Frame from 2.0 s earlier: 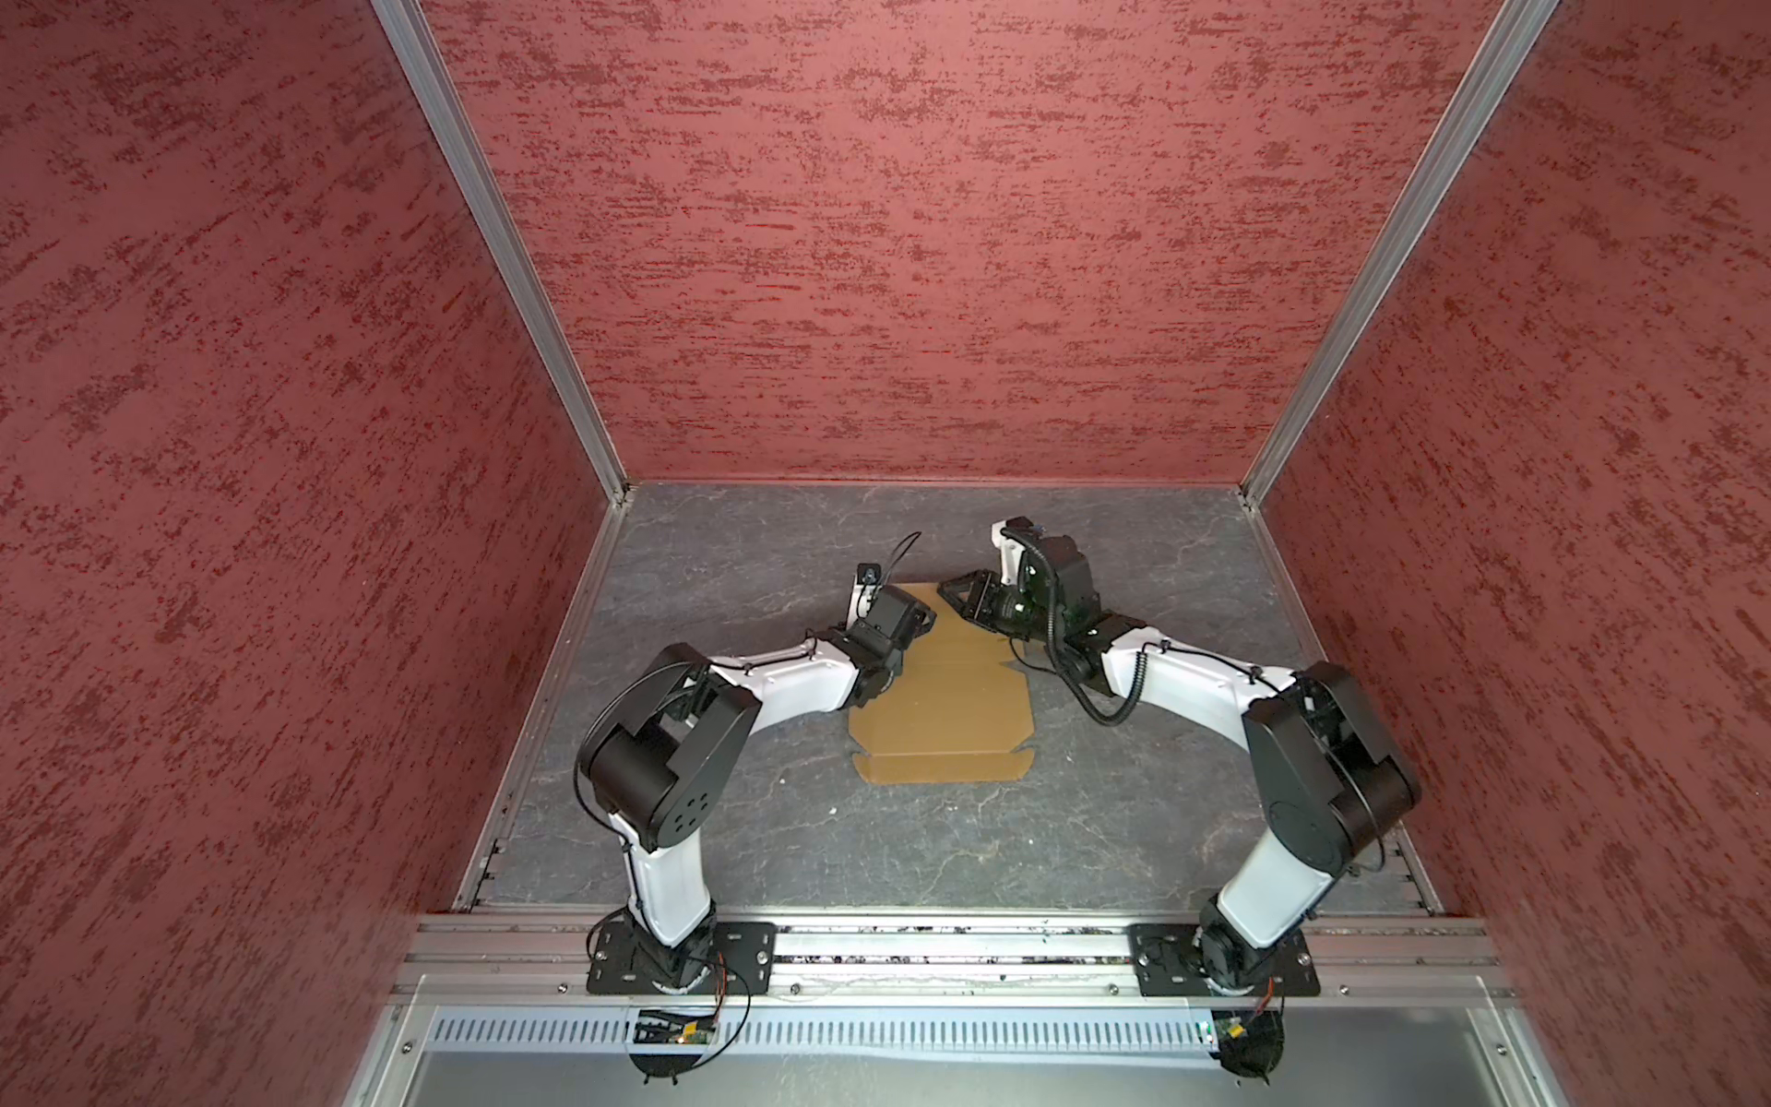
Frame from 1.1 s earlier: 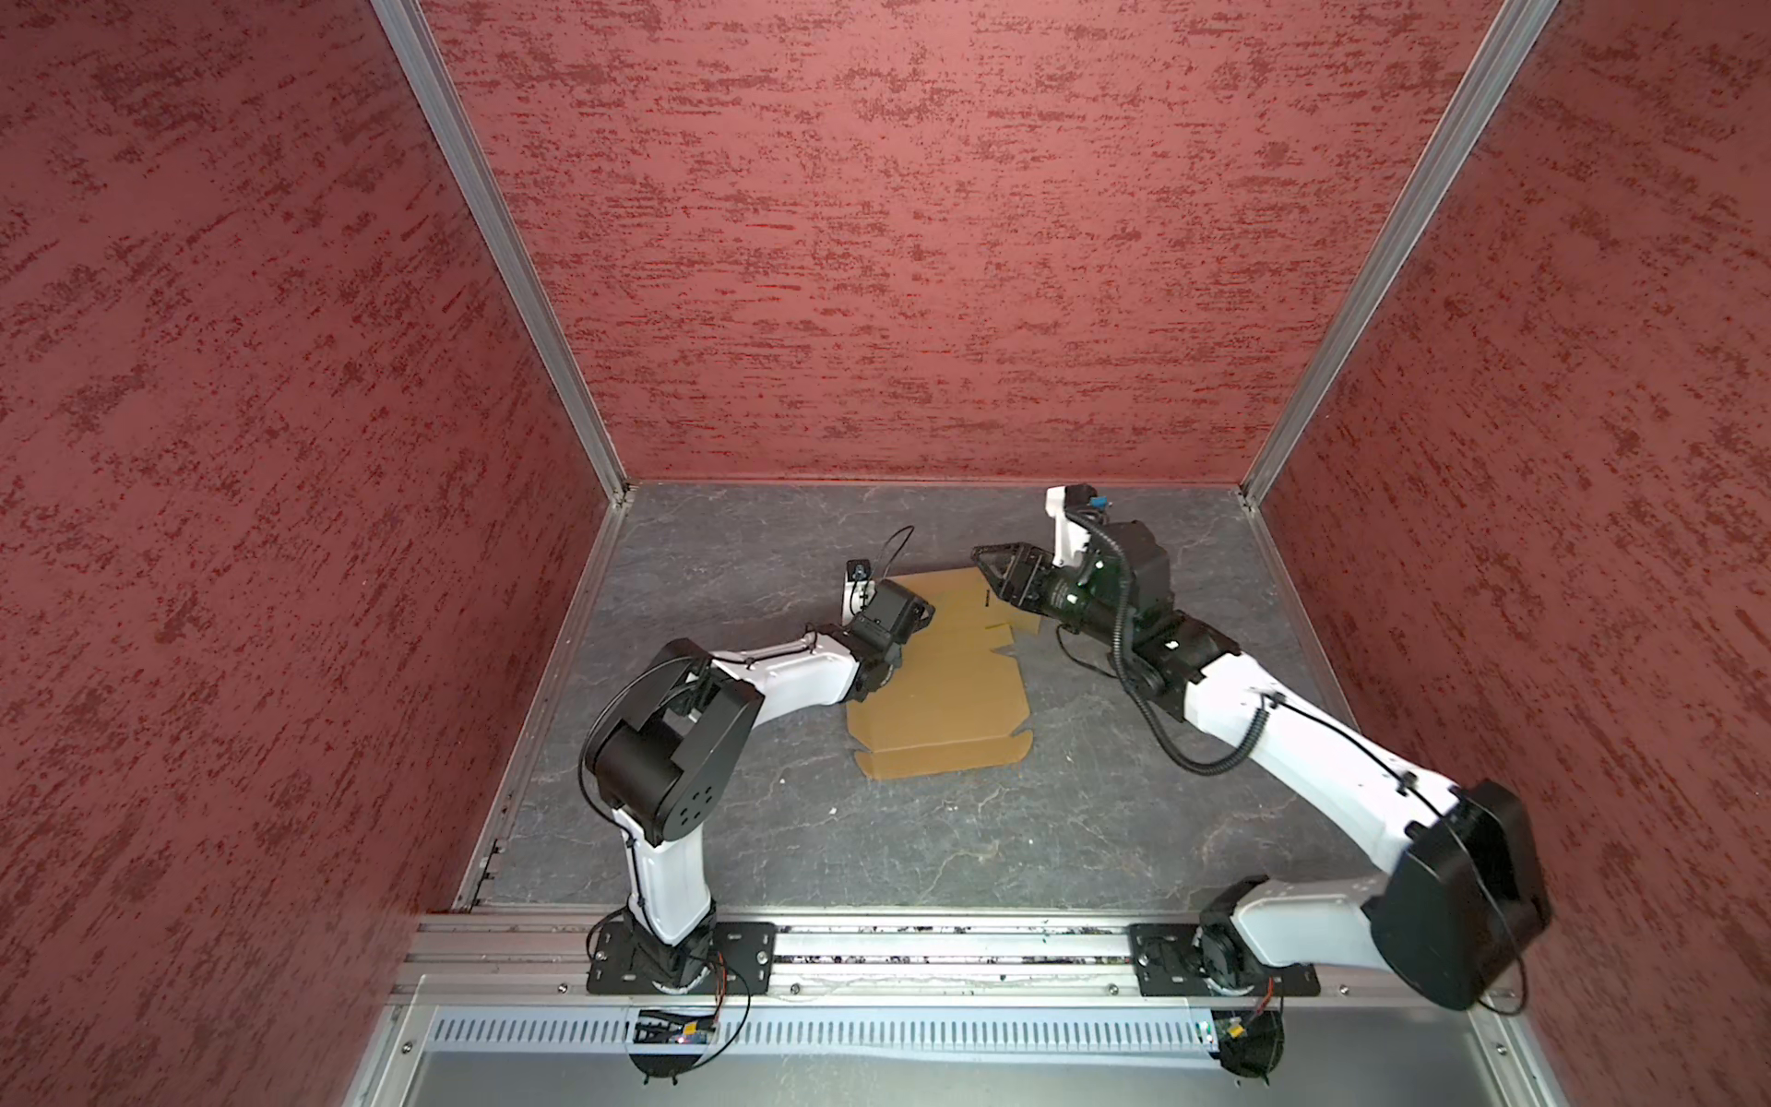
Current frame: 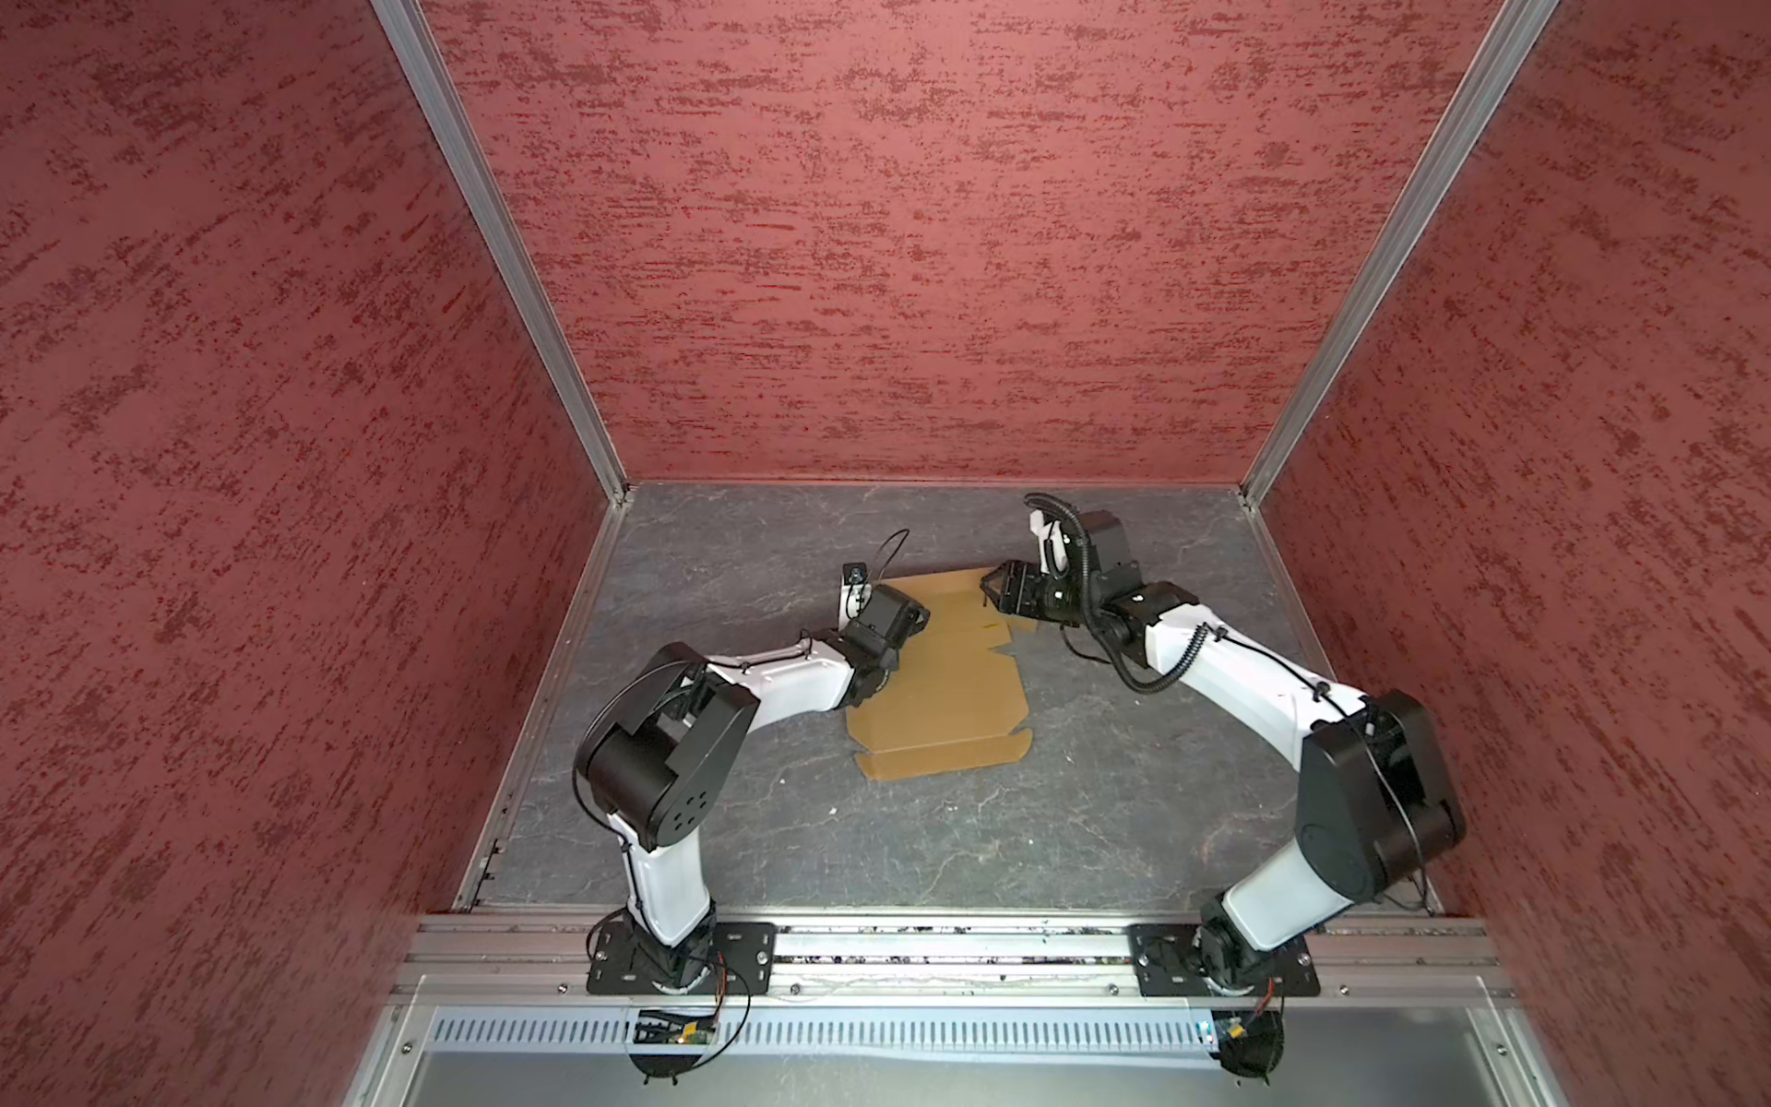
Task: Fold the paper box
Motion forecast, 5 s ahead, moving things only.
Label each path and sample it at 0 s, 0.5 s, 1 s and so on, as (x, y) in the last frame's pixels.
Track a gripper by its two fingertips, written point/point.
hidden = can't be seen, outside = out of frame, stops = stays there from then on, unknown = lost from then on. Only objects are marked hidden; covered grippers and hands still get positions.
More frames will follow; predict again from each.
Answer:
robot's right gripper: (985, 581)/(1020, 587) (970, 586)/(990, 590) (967, 584)/(993, 589) (998, 624)/(1032, 630) (987, 652)/(1021, 657) (984, 652)/(1018, 658) (967, 635)/(999, 639) (953, 633)/(984, 635) (987, 621)/(1021, 621) (1033, 622)/(1069, 624) (1017, 605)/(1047, 603)

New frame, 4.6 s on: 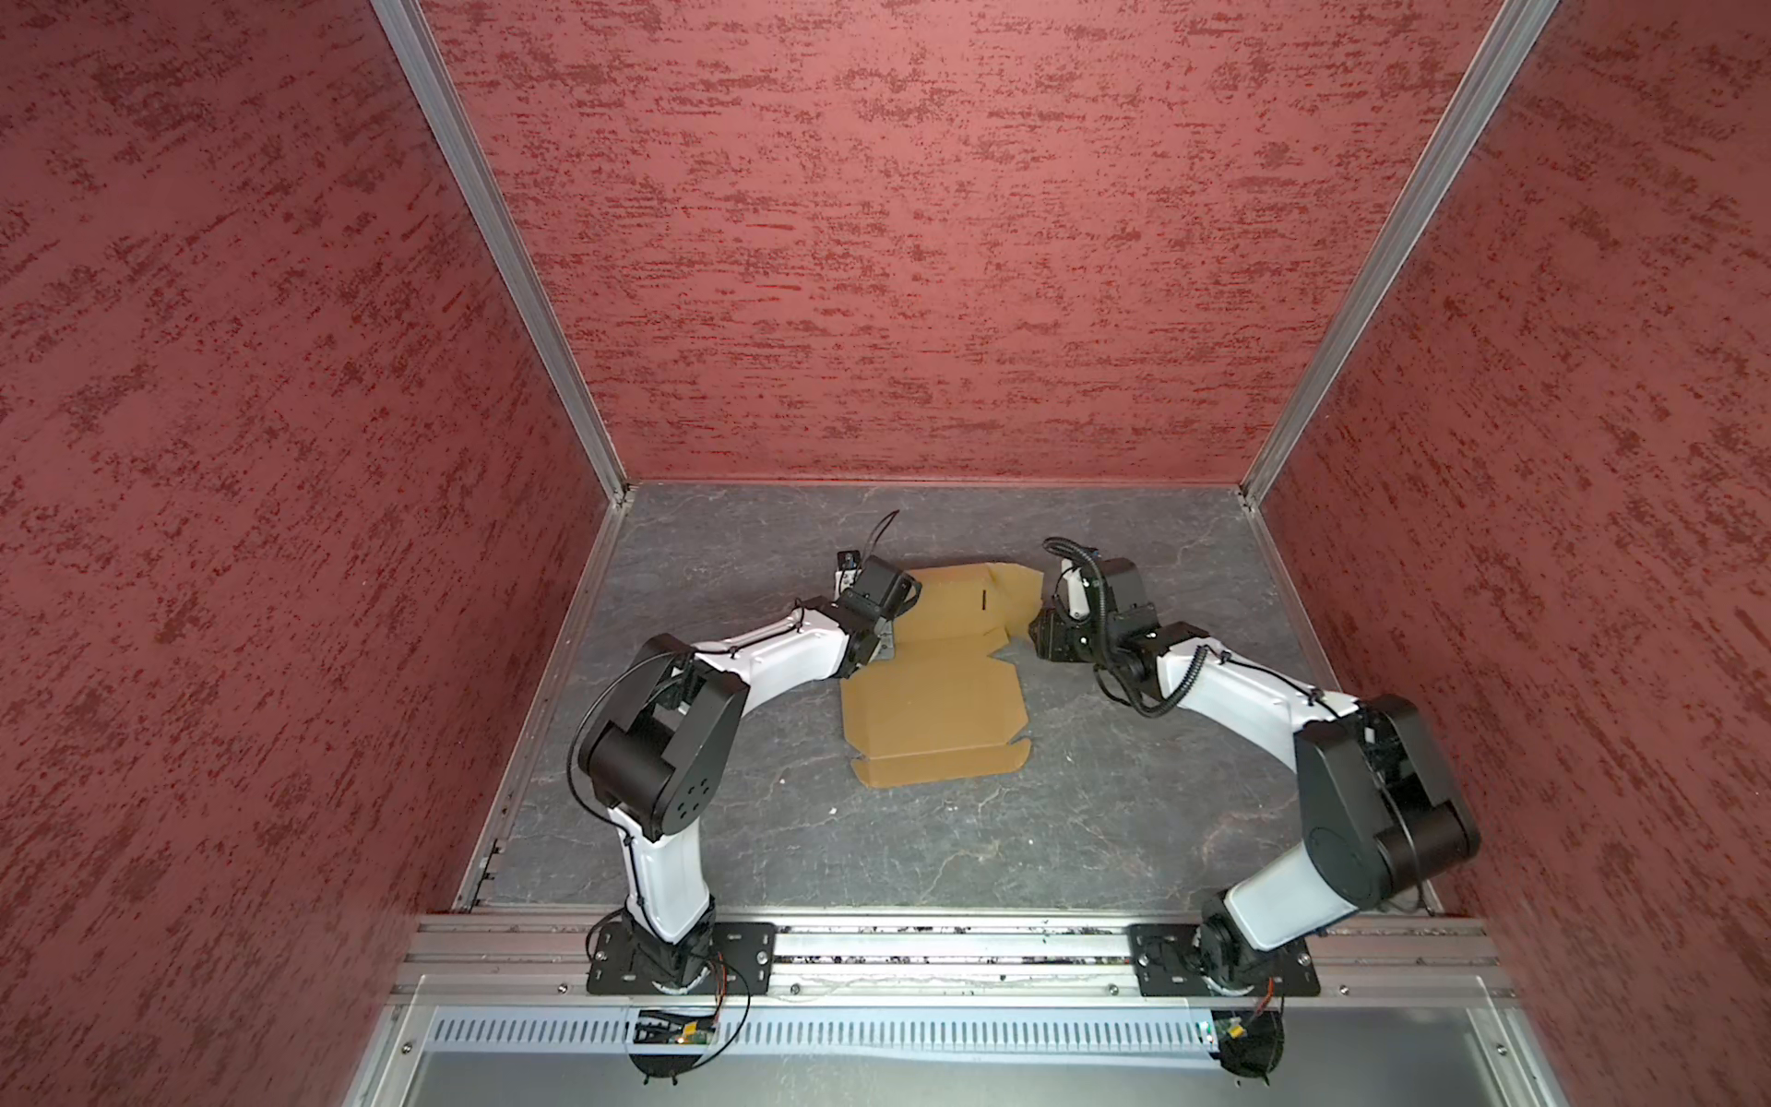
robot's right gripper: (1033, 628)/(1068, 629) (1015, 601)/(1042, 599) (1016, 599)/(1027, 598) (1017, 591)/(1024, 590) (1011, 597)/(1015, 596) (1000, 612)/(1005, 611) (1002, 629)/(1006, 628) (994, 635)/(1001, 635) (995, 644)/(1016, 642) stops

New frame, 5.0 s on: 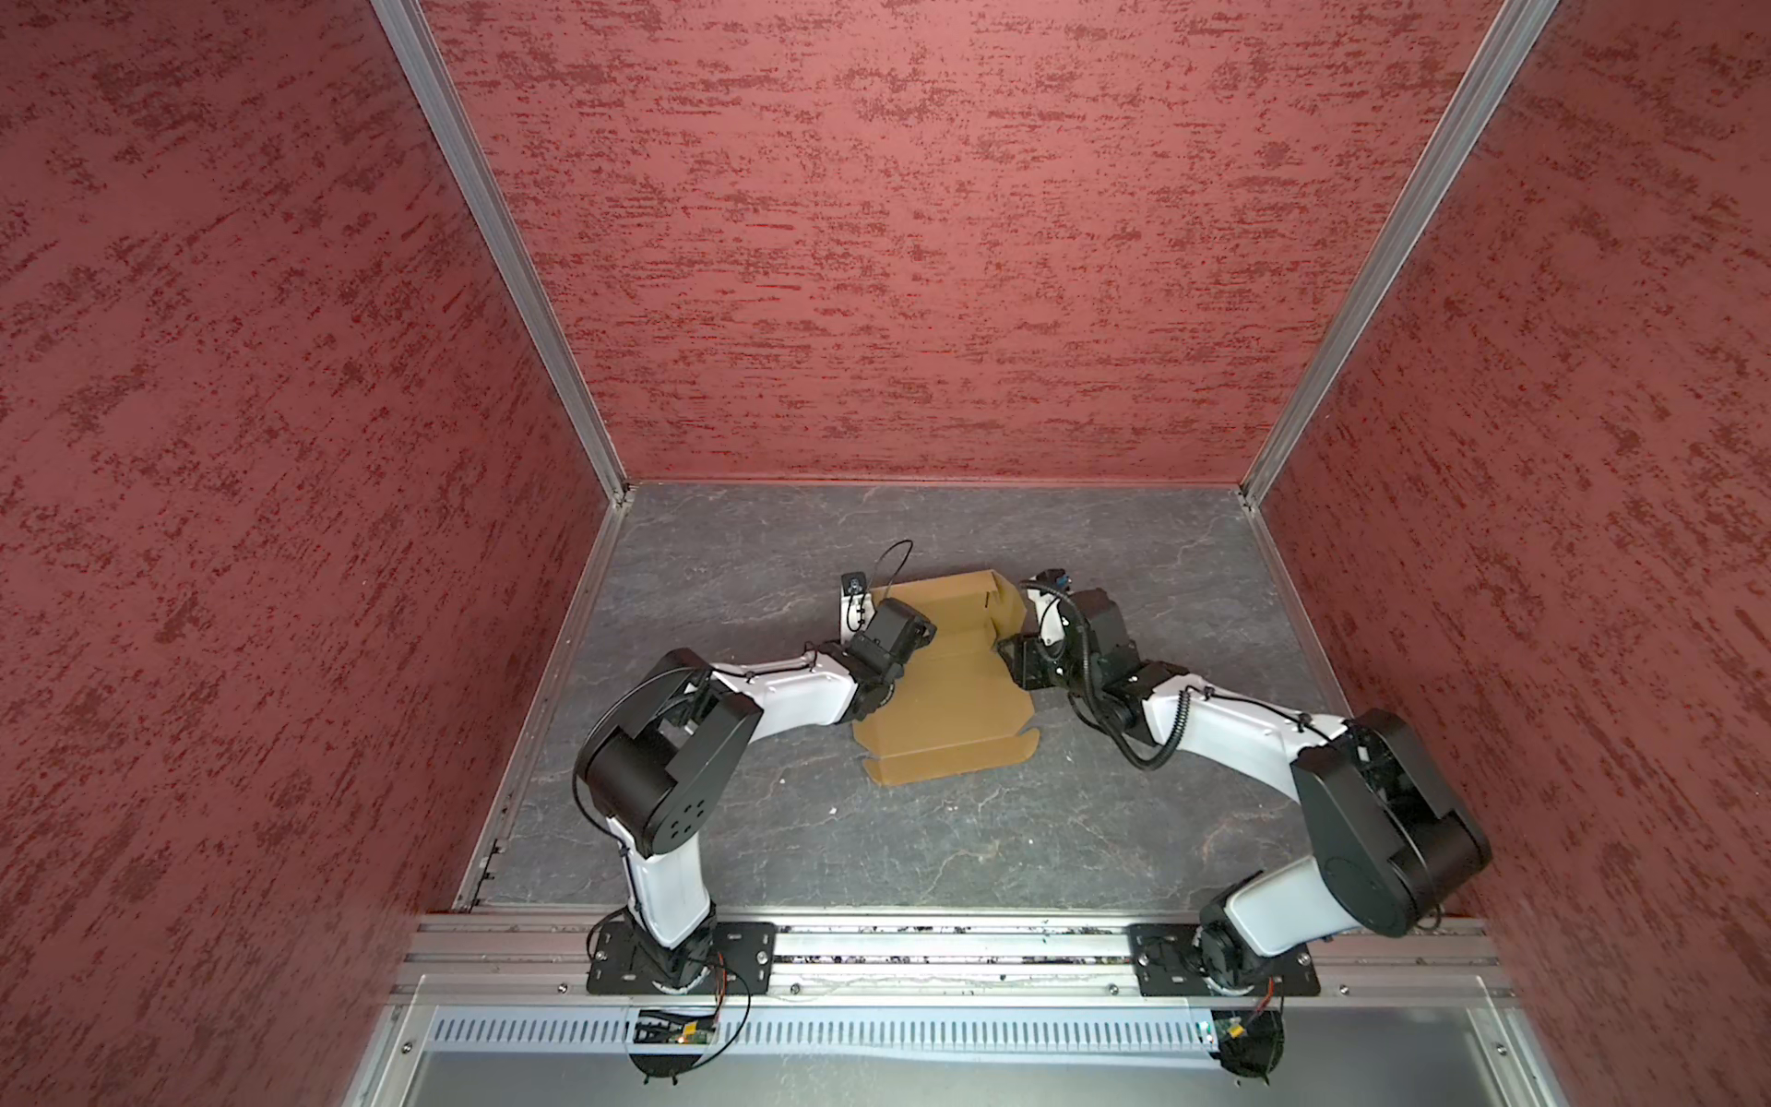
robot's right gripper: (1001, 646)/(1025, 643) (1031, 635)/(1060, 632) (1060, 629)/(1089, 628) (1016, 610)/(1042, 605) (998, 631)/(1024, 622) (978, 618)/(1003, 609) (974, 607)/(991, 600) (968, 605)/(986, 599) (967, 601)/(985, 597) stops

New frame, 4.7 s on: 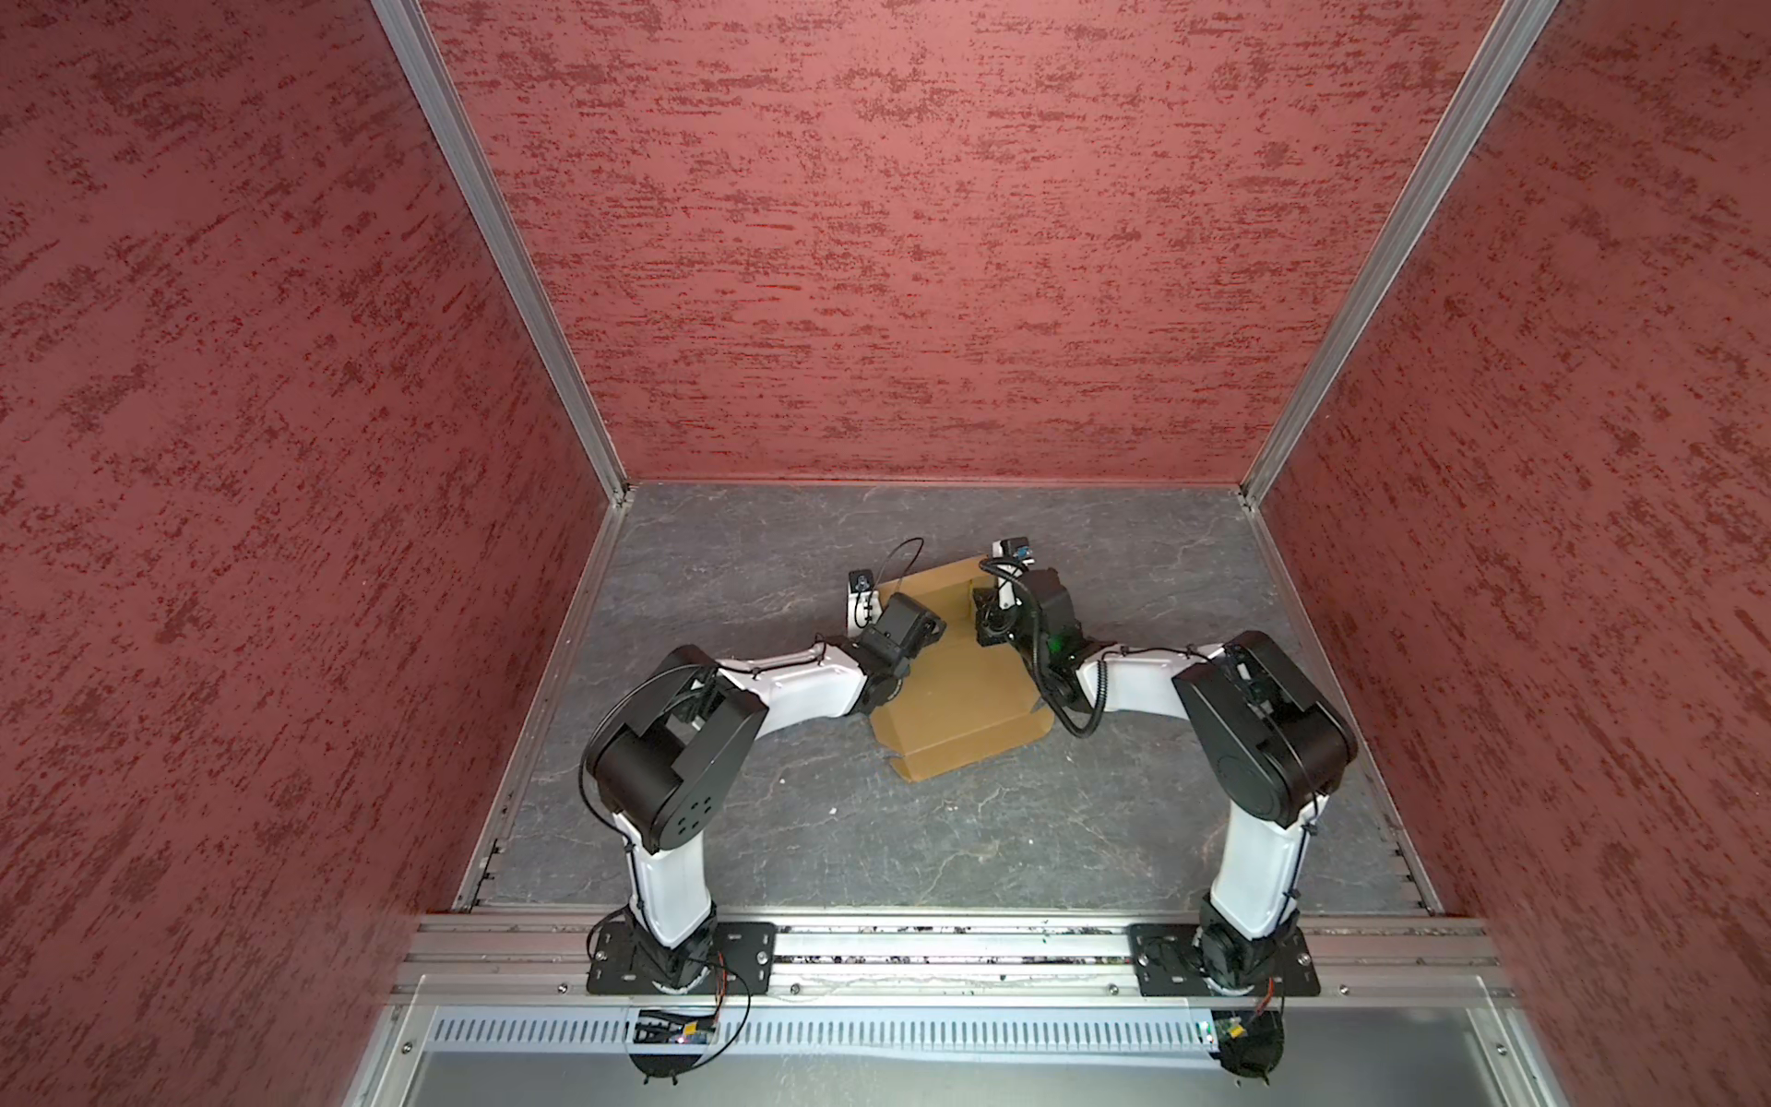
robot's right gripper: (974, 593)/(986, 591) (978, 591)/(989, 589) (976, 587)/(989, 585) (981, 584)/(987, 583) (986, 591)/(989, 590) (983, 603)/(986, 602) (987, 613)/(990, 611) (987, 621)/(993, 618) stops

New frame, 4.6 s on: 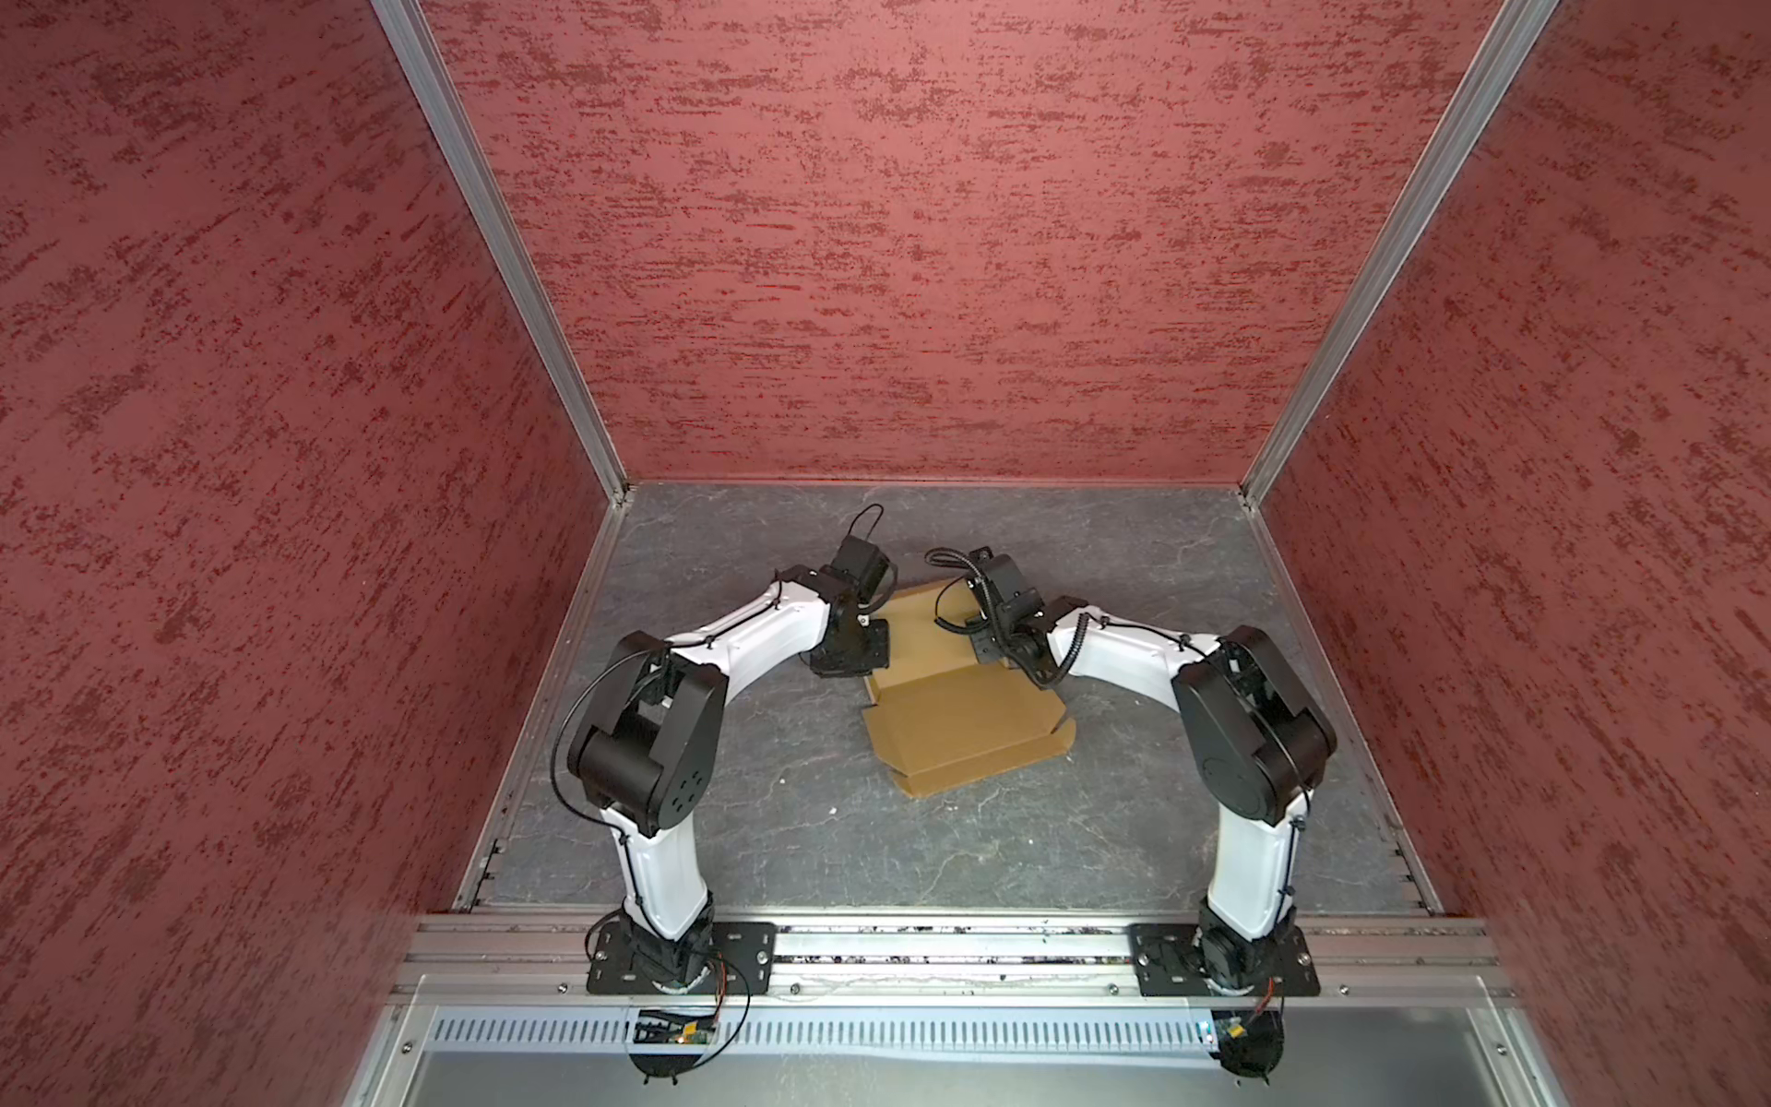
robot's right gripper: (991, 627)/(995, 625) (992, 626)/(1002, 624) (1004, 619)/(1009, 618) (1006, 617)/(1009, 616) (1004, 615)/(1015, 614) stops

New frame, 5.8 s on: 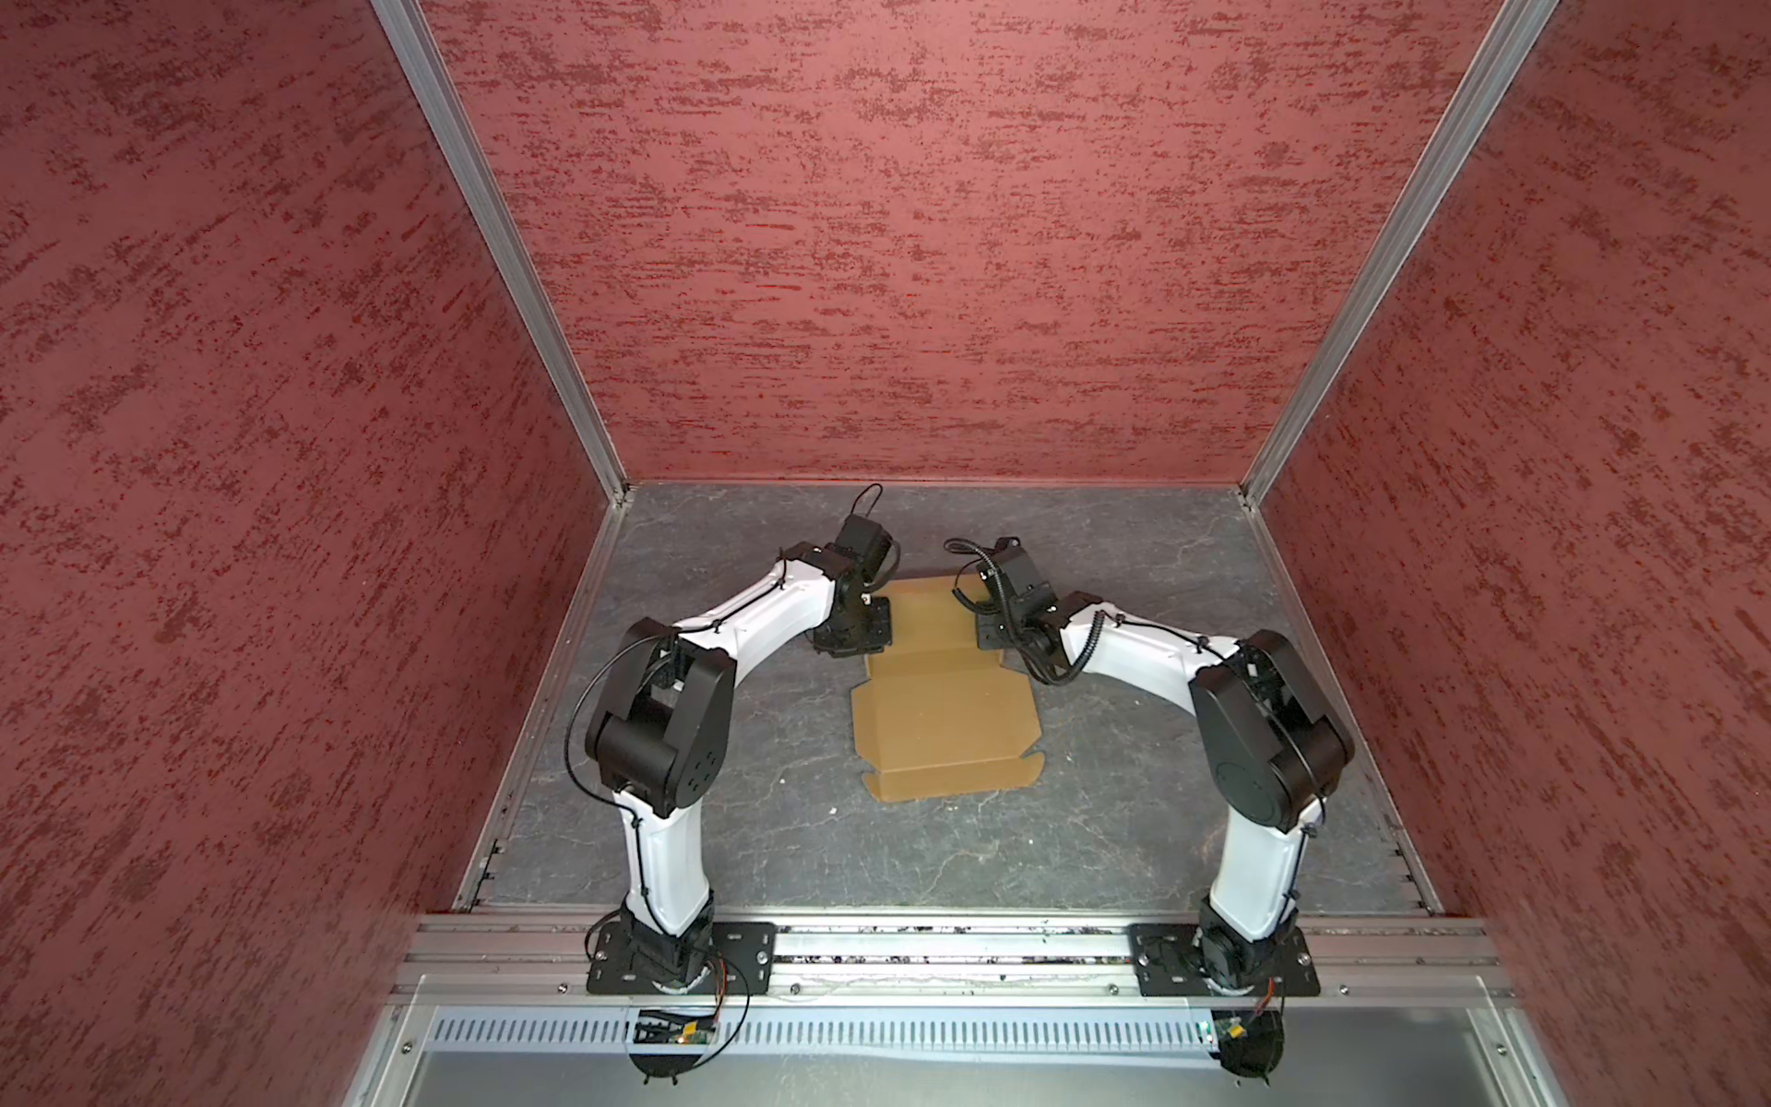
robot's left gripper: (859, 648)/(875, 646) (861, 642)/(871, 641) (860, 638)/(862, 638) (860, 634)/(861, 634) (857, 637)/(858, 637) (853, 651)/(855, 651) (845, 687)/(847, 687) (830, 696)/(853, 697) (810, 610)/(853, 609) (759, 587)/(804, 580) (793, 736)/(804, 734)
robot's right gripper: (999, 617)/(1005, 616) (996, 618)/(1001, 617) (991, 616)/(999, 615) (976, 619)/(1006, 617) (973, 597)/(1017, 595) (998, 600)/(1046, 598) (998, 605)/(1046, 604) (1001, 615)/(1048, 614) (1001, 614)/(1047, 614) (1027, 609)/(1065, 610) (1019, 613)/(1025, 613)

